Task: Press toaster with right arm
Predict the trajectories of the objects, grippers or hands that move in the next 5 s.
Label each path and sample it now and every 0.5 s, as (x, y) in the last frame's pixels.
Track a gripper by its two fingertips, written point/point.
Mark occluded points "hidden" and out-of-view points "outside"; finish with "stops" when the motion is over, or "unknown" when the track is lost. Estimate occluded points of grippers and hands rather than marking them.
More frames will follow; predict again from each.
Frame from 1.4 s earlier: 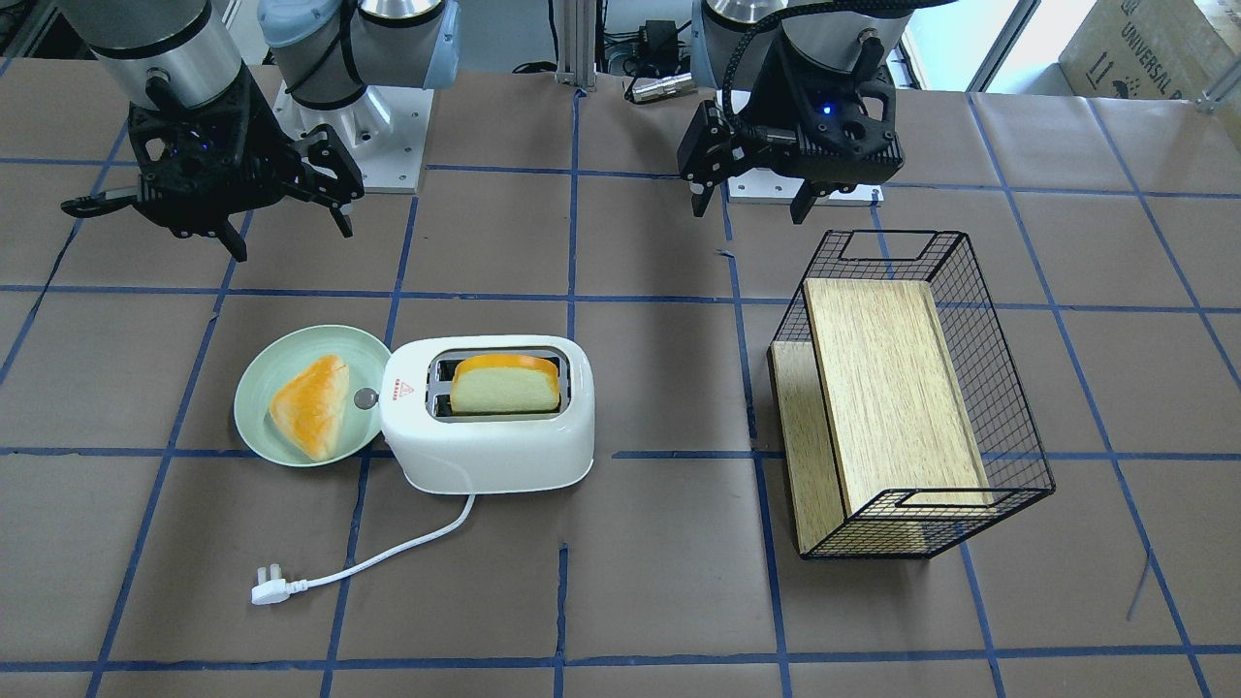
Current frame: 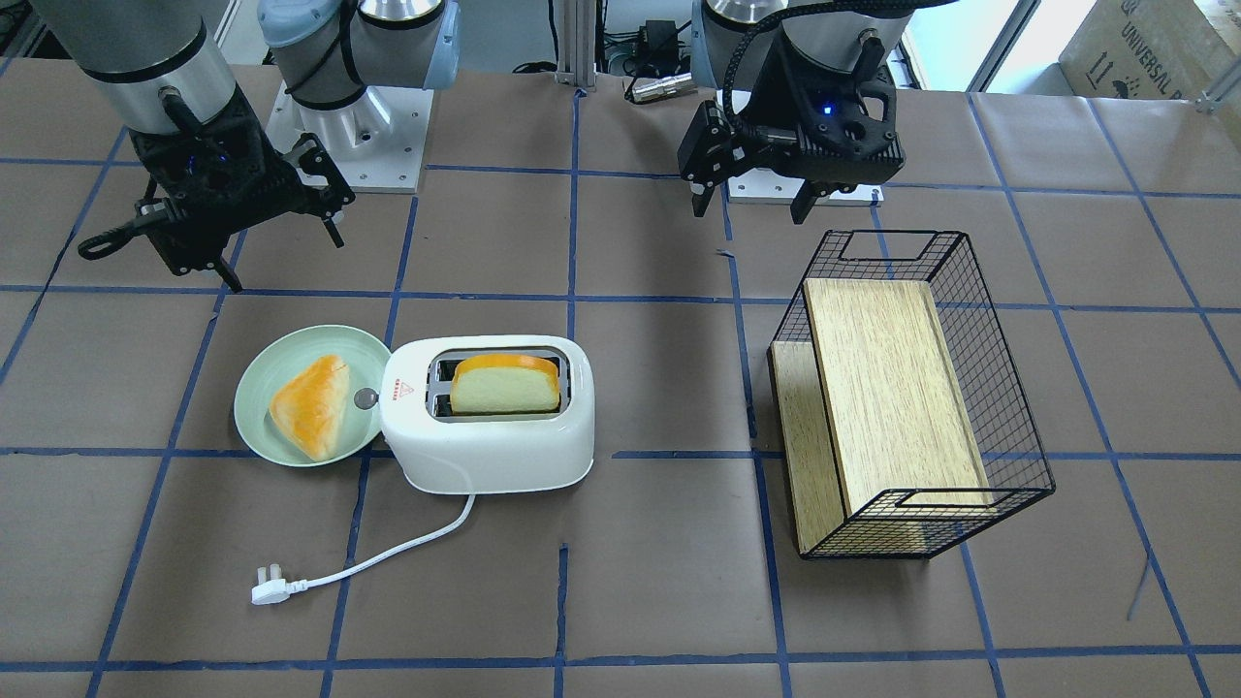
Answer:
grey toaster lever: (365, 397) (365, 397) (365, 397) (365, 399) (366, 401) (368, 407) (370, 414) (371, 418) stops
left gripper: (237, 291)/(339, 244) (277, 327)/(338, 299) (317, 363)/(336, 355) (339, 383)/(348, 379) (356, 399)/(364, 395) (361, 407)/(368, 403) (363, 414)/(370, 410) (364, 418)/(371, 414) stops

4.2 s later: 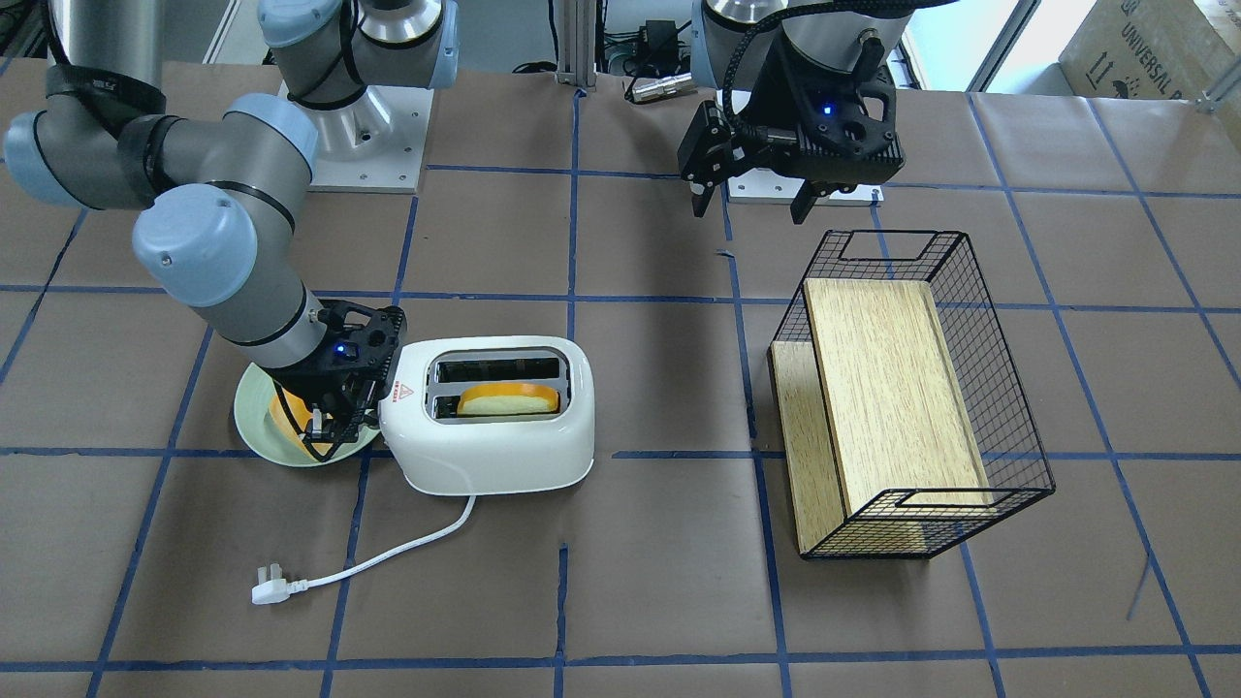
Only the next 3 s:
left gripper: (365, 423)/(372, 419) (365, 423)/(372, 419) (365, 424)/(372, 420) (365, 425)/(372, 421) (345, 391)/(354, 387) (307, 335)/(351, 328) (265, 274)/(351, 264)

